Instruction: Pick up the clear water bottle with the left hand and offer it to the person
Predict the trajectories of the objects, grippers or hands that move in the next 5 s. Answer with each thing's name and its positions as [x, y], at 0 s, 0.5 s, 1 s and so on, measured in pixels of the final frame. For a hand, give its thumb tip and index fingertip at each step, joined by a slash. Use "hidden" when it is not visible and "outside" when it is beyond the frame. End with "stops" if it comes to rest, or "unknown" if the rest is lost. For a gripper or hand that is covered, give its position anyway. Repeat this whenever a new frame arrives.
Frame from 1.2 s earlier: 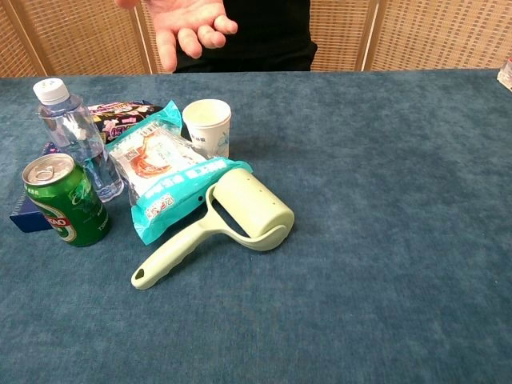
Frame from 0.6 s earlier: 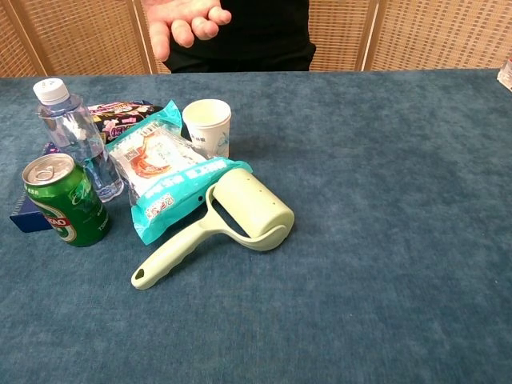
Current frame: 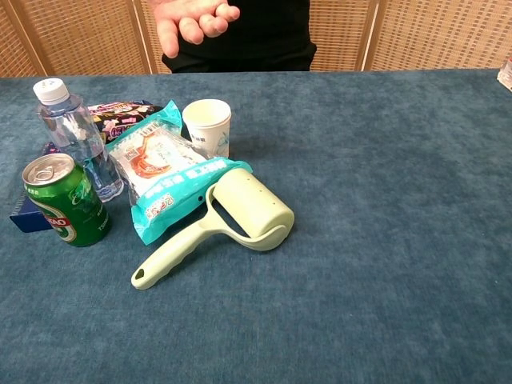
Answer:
clear water bottle with white cap: [80, 144] [80, 144] [80, 144] [80, 144] [78, 139] [63, 104] [60, 43] [68, 2] hidden [150, 7] [151, 10]
left robot hand: outside [46, 140]/[63, 60] [86, 146]/[101, 73] [101, 148]/[112, 84] [104, 138]/[112, 98] [89, 85]/[83, 71] [74, 35]/[70, 21] outside outside outside outside
human hand on the right: [124, 0]/[171, 54] [124, 0]/[170, 53] [122, 0]/[166, 54] [122, 0]/[168, 54] [120, 1]/[165, 57] [117, 1]/[161, 57] [111, 4]/[154, 61] [108, 5]/[139, 45] [116, 1]/[130, 25] [122, 9]/[138, 45] [126, 22]/[147, 61]

